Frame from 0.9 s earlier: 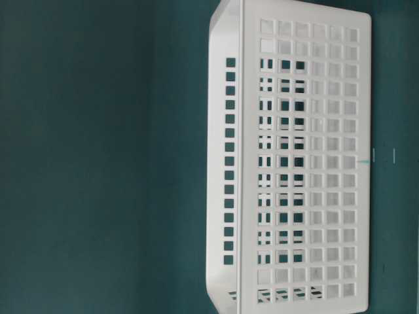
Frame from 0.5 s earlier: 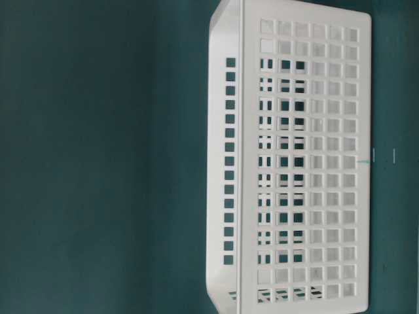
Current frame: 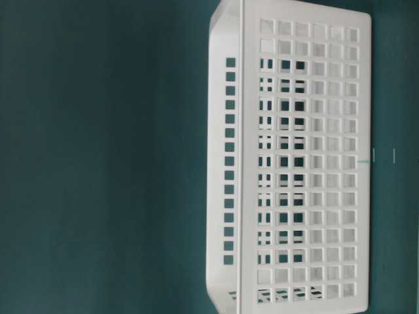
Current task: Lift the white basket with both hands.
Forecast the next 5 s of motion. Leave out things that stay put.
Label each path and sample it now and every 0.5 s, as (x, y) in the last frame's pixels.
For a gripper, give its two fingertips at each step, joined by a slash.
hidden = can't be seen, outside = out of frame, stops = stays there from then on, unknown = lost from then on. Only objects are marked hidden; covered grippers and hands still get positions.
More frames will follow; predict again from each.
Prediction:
left gripper: outside outside outside (177, 311)/(177, 313) (183, 305)/(183, 308) (193, 294)/(193, 297) (203, 282)/(203, 286) (235, 275)/(235, 279) (273, 271)/(273, 275) (276, 275)/(276, 279) (285, 292)/(285, 296)
right gripper: outside outside outside (191, 0)/(190, 0) (197, 6)/(196, 5) (208, 16)/(208, 14) (219, 25)/(219, 22) (247, 39)/(247, 36) (281, 53)/(281, 50) (286, 48)/(286, 45) (296, 28)/(296, 24)

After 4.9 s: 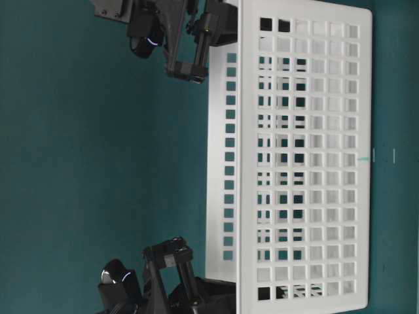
white plastic basket: (289, 155) (279, 157) (274, 158) (276, 159) (291, 161) (311, 162) (325, 162) (336, 162) (344, 161) (347, 163) (350, 163)
left gripper: (287, 291)/(287, 295) (276, 294)/(276, 298) (269, 297)/(269, 301) (271, 303)/(271, 306) (286, 312)/(286, 313) (304, 313)/(304, 313) (318, 313)/(318, 313) (333, 313)/(333, 313) (345, 313)/(345, 313) (348, 313)/(348, 313) (350, 313)/(350, 313)
right gripper: (298, 28)/(298, 24) (287, 28)/(287, 24) (281, 28)/(281, 24) (282, 22)/(282, 18) (292, 8)/(292, 5) (311, 0)/(311, 0) (327, 0)/(327, 0) (341, 0)/(341, 0) (352, 0)/(352, 0) (359, 0)/(359, 0) (363, 4)/(363, 3)

